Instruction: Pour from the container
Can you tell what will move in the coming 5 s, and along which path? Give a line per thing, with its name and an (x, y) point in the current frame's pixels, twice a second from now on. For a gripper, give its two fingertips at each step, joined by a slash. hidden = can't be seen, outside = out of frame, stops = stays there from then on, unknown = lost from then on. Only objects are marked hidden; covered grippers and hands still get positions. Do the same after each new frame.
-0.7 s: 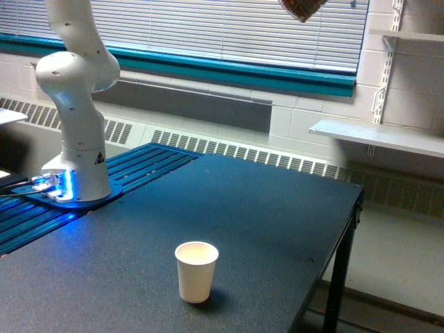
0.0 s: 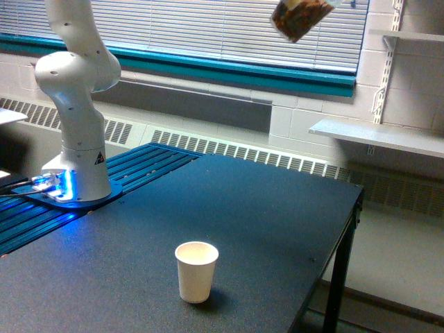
clear plastic container: (307, 9) (260, 56) (214, 101) (180, 136) (158, 160) (153, 175) (154, 182) (155, 189) (156, 194) (159, 200) (164, 204)
brown almonds: (299, 19) (249, 67) (201, 112) (167, 147) (146, 168) (143, 180) (145, 186) (147, 192) (149, 195) (151, 200) (157, 204)
gripper: (308, 5)/(310, 6) (263, 49)/(266, 49) (212, 102)/(215, 102) (177, 139)/(180, 139) (154, 164)/(157, 164) (148, 178)/(151, 178) (146, 182)/(149, 183) (150, 190)/(153, 191) (150, 192)/(154, 193) (153, 198)/(156, 199) (158, 200)/(161, 201)

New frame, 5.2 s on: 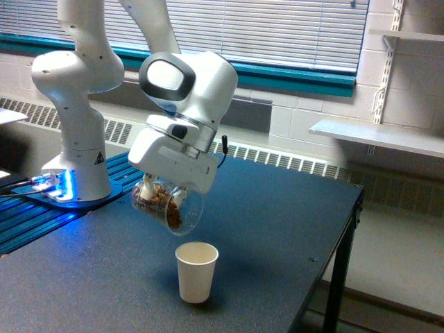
clear plastic container: (167, 205) (169, 205) (171, 203) (172, 200) (173, 200) (174, 203) (176, 207) (175, 207) (173, 205) (174, 202) (176, 200)
brown almonds: (160, 205) (166, 209) (167, 207) (168, 205) (170, 206) (176, 213) (179, 220) (179, 223) (180, 227) (186, 240) (192, 253)
gripper: (161, 202)/(164, 202) (163, 202)/(166, 203) (164, 200)/(167, 201) (166, 197)/(169, 199) (167, 196)/(169, 197) (167, 200)/(170, 201) (170, 203)/(172, 204) (170, 203)/(173, 205) (166, 202)/(168, 203) (169, 199)/(171, 201) (171, 197)/(172, 198)

